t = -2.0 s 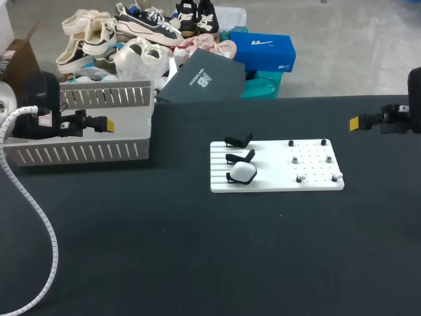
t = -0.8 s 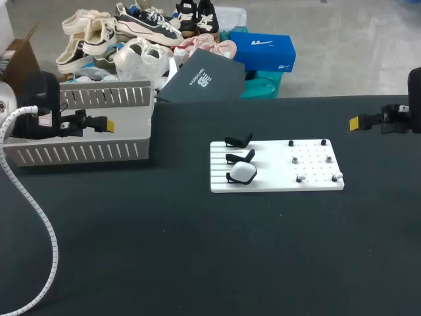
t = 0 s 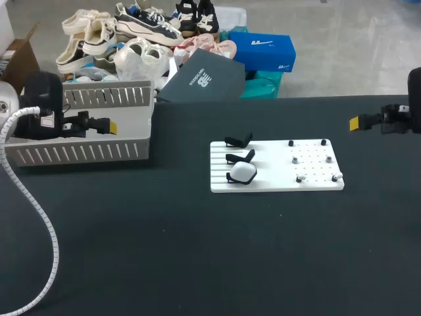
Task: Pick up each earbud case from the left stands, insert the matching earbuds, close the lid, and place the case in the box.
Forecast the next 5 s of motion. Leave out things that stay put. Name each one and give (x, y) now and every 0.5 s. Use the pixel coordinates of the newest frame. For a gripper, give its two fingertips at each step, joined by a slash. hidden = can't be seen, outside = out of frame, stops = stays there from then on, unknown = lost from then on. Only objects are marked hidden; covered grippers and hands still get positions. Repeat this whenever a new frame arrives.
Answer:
robot's left gripper: (86, 133)/(116, 130) (110, 115)/(135, 127) (136, 113)/(147, 140) (165, 121)/(170, 149) (196, 132)/(199, 161) (209, 146)/(212, 171) (219, 151)/(222, 173) (222, 156)/(225, 176) (225, 160)/(227, 177) (229, 163)/(231, 179) (233, 165)/(235, 179)

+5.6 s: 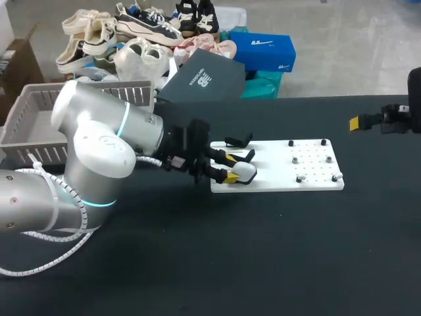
white earbud case: (243, 172) (243, 172) (243, 172) (243, 169) (244, 160) (247, 154) (250, 158) (251, 159) (257, 161) (268, 162) (273, 160)
robot's left gripper: (235, 166)/(237, 179) (237, 167)/(239, 179) (238, 167)/(239, 178) (238, 169)/(239, 177) (239, 158)/(239, 166) (242, 151)/(242, 159) (248, 157)/(248, 167) (248, 158)/(248, 167) (248, 158)/(248, 168) (268, 163)/(268, 173) (269, 158)/(270, 168)

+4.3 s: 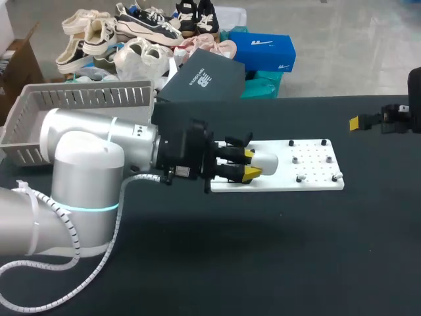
white earbud case: (264, 164) (272, 160) (272, 161) (274, 164) stops
robot's left gripper: (260, 162)/(260, 171) (270, 158)/(270, 168) (267, 159)/(268, 168) (270, 162)/(270, 171) stops
robot's right gripper: (353, 126)/(382, 129) (353, 127)/(382, 129) (338, 142)/(365, 136) (320, 164)/(346, 152) (306, 177)/(331, 161) (290, 179)/(316, 163) (282, 175)/(308, 161) (279, 172)/(307, 159) (280, 170)/(308, 158) (280, 169)/(309, 157) (280, 166)/(308, 153)

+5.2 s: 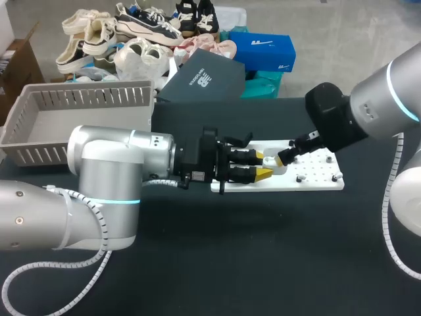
robot's right gripper: (280, 162)/(308, 148) (294, 145)/(323, 129) (327, 165)/(360, 147) (330, 177)/(365, 157) (333, 176)/(354, 165) (335, 178)/(352, 170) (336, 179)/(349, 172) (336, 179)/(346, 174) (336, 180)/(345, 175) (338, 179)/(344, 176) (335, 172)/(341, 169)

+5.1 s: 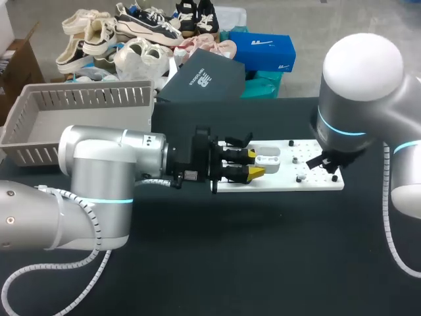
robot's right gripper: (334, 168)/(340, 165) (326, 148)/(333, 144) (305, 153)/(312, 149) (285, 162)/(292, 158) (283, 160)/(290, 156) (286, 151)/(293, 149) (285, 153)/(292, 150) (287, 155)/(295, 154) (279, 161)/(287, 160) (283, 160)/(291, 160) (278, 162)/(286, 163)

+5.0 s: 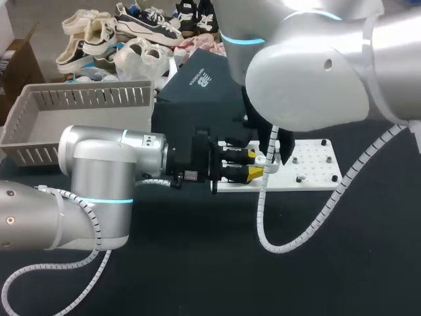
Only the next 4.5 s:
white earbud case: (267, 161) (267, 161) (267, 161) (267, 161) (267, 161) (267, 161) (267, 161) (267, 161) (264, 156) (264, 150)
white earbud: (277, 157) (274, 154) (272, 152) (273, 155) (274, 156) (274, 159) (273, 161) (273, 161) (271, 156) (271, 150)
robot's left gripper: (263, 161)/(264, 171) (263, 161)/(264, 171) (263, 161)/(264, 171) (263, 161)/(264, 171) (263, 161)/(264, 171) (263, 161)/(264, 171) (263, 162)/(264, 171) (263, 161)/(264, 171) (258, 154)/(259, 163) (262, 152)/(264, 161)
robot's right gripper: (278, 162)/(286, 163) (275, 157)/(282, 158) (274, 154)/(280, 155) (275, 156)/(281, 157) (275, 158)/(282, 159) (275, 160)/(282, 161) (269, 159)/(287, 162) (275, 143)/(300, 149) (313, 154)/(334, 161) (315, 156)/(340, 163)

